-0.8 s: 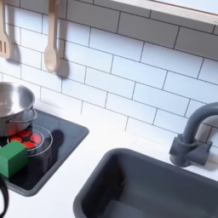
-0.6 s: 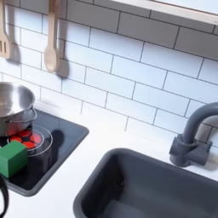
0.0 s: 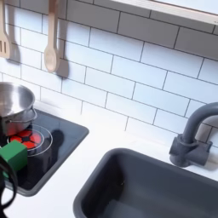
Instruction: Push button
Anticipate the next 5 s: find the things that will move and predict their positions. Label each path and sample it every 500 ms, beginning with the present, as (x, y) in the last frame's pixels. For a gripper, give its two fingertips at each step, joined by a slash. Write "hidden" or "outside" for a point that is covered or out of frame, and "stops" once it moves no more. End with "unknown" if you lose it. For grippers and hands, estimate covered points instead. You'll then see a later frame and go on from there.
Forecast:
black robot gripper: outside outside (6, 177)/(12, 178) (9, 151)/(14, 152) (1, 117)/(5, 118) outside outside outside (0, 17)/(2, 18) (0, 6)/(2, 7) outside

